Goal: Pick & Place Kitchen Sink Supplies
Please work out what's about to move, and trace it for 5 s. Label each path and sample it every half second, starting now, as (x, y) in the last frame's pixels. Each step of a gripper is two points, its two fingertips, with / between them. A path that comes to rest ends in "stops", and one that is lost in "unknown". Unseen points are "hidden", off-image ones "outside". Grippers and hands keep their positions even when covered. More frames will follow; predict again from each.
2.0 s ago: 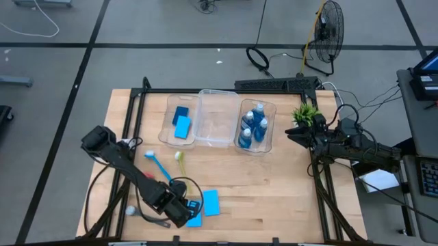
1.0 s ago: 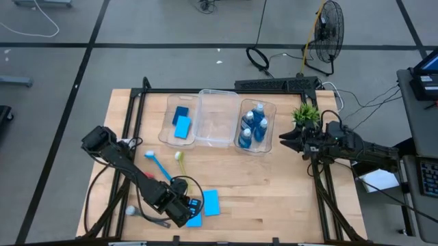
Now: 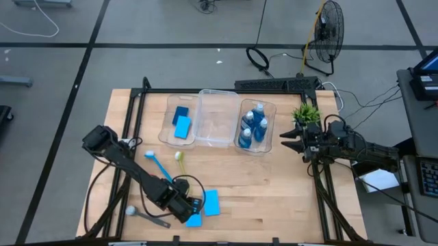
light blue sponge: (194, 214) (194, 214) (196, 216) (197, 216) (199, 215) (198, 212) (197, 206) (193, 189) (183, 160) (177, 126) (179, 122)
robot's left gripper: (185, 206)/(193, 208) (184, 210)/(192, 211) (189, 211)/(196, 213) (192, 210)/(193, 210) (192, 209)/(193, 209) (193, 210)/(193, 210) (194, 202)/(194, 202) (189, 185)/(189, 185) (179, 155)/(179, 155) (171, 122)/(171, 122) (173, 109)/(173, 109)
robot's right gripper: (281, 142)/(280, 137) (281, 142)/(280, 137) (281, 142)/(280, 136) (281, 142)/(280, 136) (281, 142)/(280, 136) (281, 142)/(280, 136) (281, 142)/(280, 136) (281, 142)/(280, 136) (281, 142)/(280, 136) (283, 135)/(283, 129) (283, 133)/(283, 127)

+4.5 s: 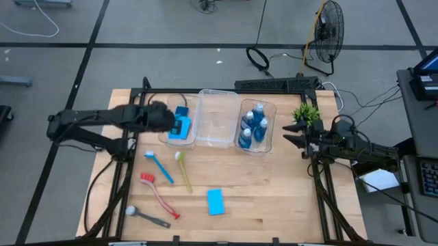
light blue sponge: (177, 126) (179, 122) (181, 117) stops
robot's left gripper: (171, 122)/(171, 122) (173, 109)/(173, 109) (178, 112)/(178, 112) (175, 109)/(177, 110) (172, 107)/(179, 110) (175, 115)/(182, 117) (186, 148)/(193, 152) (199, 174)/(205, 178) (202, 188)/(209, 191) (202, 201)/(210, 203) (204, 199)/(213, 200)

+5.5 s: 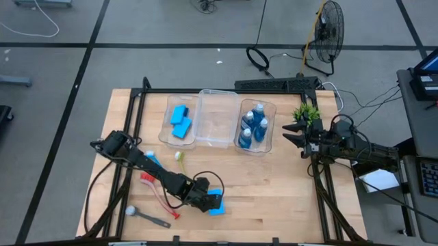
light blue sponge: (216, 202) (217, 201) (218, 201) (218, 201) (218, 201) (218, 201) (218, 201) (218, 203) (216, 201) (209, 195) (209, 192)
robot's left gripper: (207, 205)/(215, 206) (209, 202)/(217, 203) (201, 202)/(210, 203) (201, 199)/(210, 200) (202, 199)/(211, 199) (209, 197)/(218, 198) (209, 199)/(218, 201) (209, 199)/(210, 199) (209, 198)/(209, 198) (204, 192)/(204, 192) (202, 186)/(202, 186)

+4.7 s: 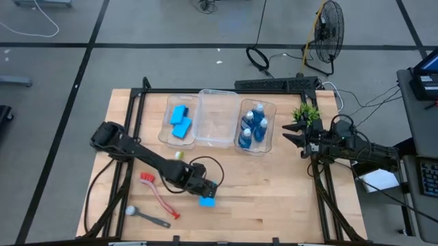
light blue sponge: (208, 193) (210, 190) (218, 196) (205, 172) (187, 142) (172, 113) (174, 108) (177, 113) (180, 119) stops
robot's left gripper: (204, 191)/(204, 191) (202, 182)/(202, 182) (218, 190)/(218, 190) (209, 174)/(209, 174) (181, 135)/(181, 135) (163, 111)/(163, 111) (173, 102)/(173, 102) (175, 109)/(175, 109) (177, 119)/(177, 119) stops

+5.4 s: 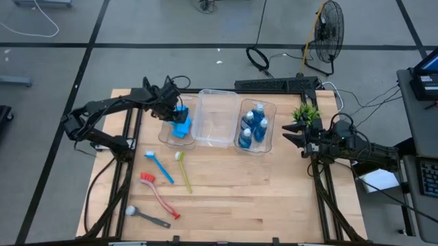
robot's left gripper: (175, 121)/(183, 122) (174, 116)/(184, 118) (163, 133)/(172, 133) (150, 151)/(161, 150) (147, 161)/(158, 161) (147, 185)/(162, 183) (147, 197)/(166, 195) (148, 196)/(166, 195) (145, 197)/(163, 193) (151, 200)/(167, 196) (149, 197)/(165, 194)

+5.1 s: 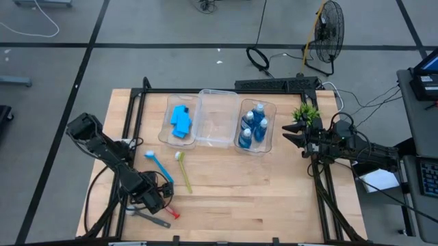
red dish brush: (158, 195) (158, 195) (158, 195) (160, 196) (161, 195) (156, 187) (164, 176) (175, 164) (182, 164) (198, 155) (212, 145)
robot's left gripper: (149, 197)/(165, 194) (149, 195)/(162, 192) (150, 195)/(161, 192) (154, 192)/(158, 191) (155, 191)/(157, 191) (151, 185)/(153, 185) (149, 177)/(151, 177) (176, 160)/(178, 161) (185, 163)/(186, 165) (200, 151)/(201, 153) (223, 142)/(223, 144)

